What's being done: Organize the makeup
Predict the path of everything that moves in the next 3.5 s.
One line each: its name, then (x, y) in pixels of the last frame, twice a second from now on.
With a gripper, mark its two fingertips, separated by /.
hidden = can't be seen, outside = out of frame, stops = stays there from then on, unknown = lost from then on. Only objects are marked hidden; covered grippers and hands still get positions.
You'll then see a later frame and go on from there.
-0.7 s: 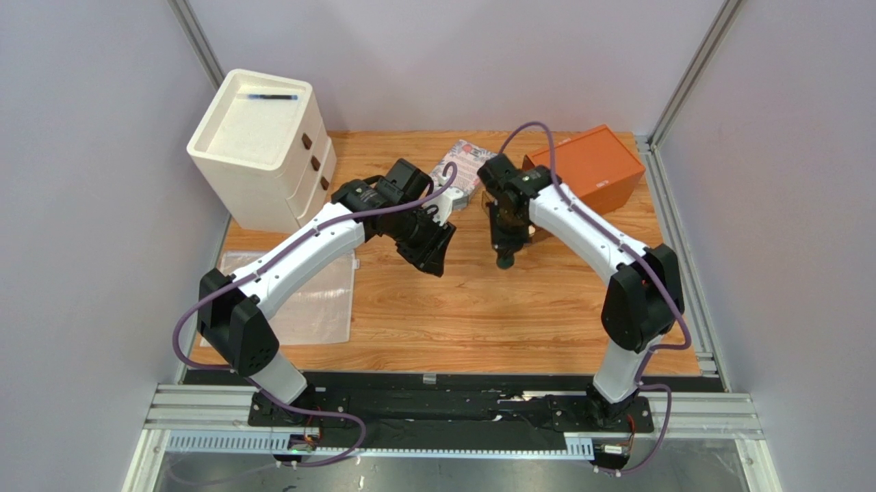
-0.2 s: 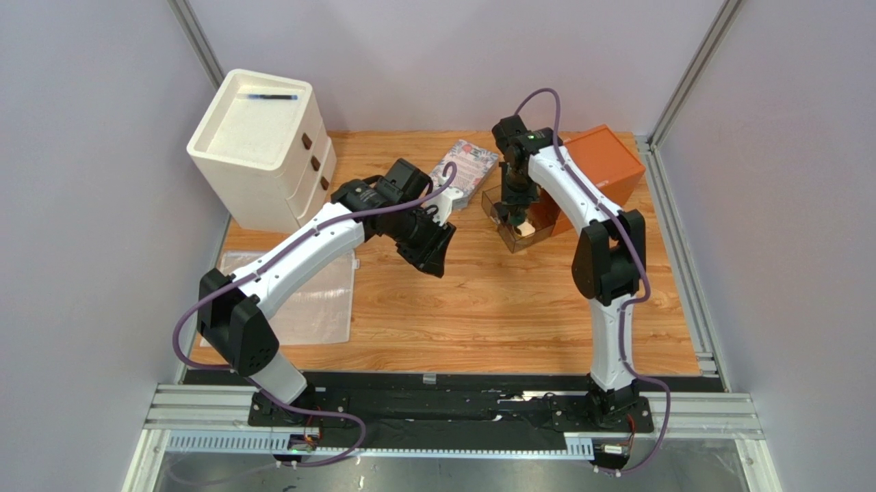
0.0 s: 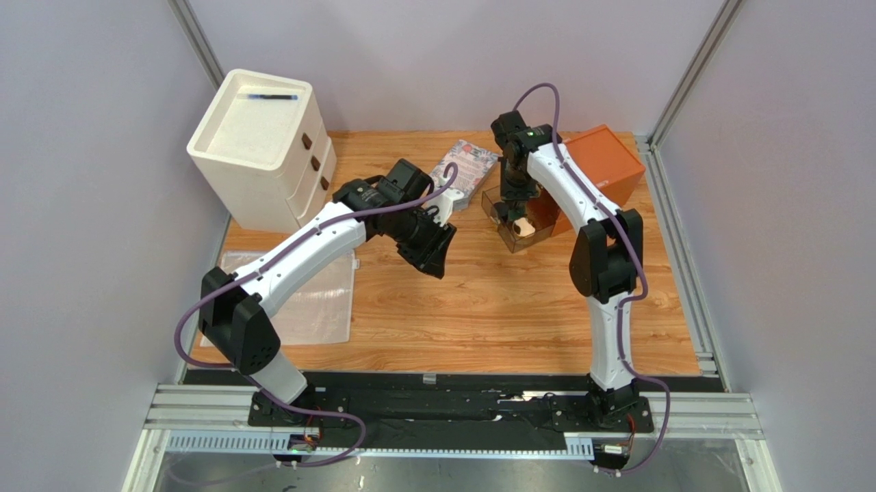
dark green round compact: (516, 210) (536, 217) (541, 219) (541, 219) (541, 219) hidden hidden hidden
clear makeup drawer: (523, 215) (523, 215) (523, 215) (523, 215) (526, 213) (547, 204) (553, 201) (556, 200)
robot's left gripper: (432, 267)/(442, 275) (437, 263)/(447, 271) (462, 254)/(473, 259) (487, 242)/(487, 242) (504, 229)/(504, 229) (543, 231)/(543, 231) (548, 223)/(548, 223) (520, 195)/(530, 184)
robot's right gripper: (517, 206)/(517, 206) (501, 197)/(537, 198) (574, 156)/(575, 156) (595, 169)/(596, 169) (593, 169)/(593, 170) (592, 169)/(592, 169) (589, 169)/(589, 169) (582, 166)/(582, 166)

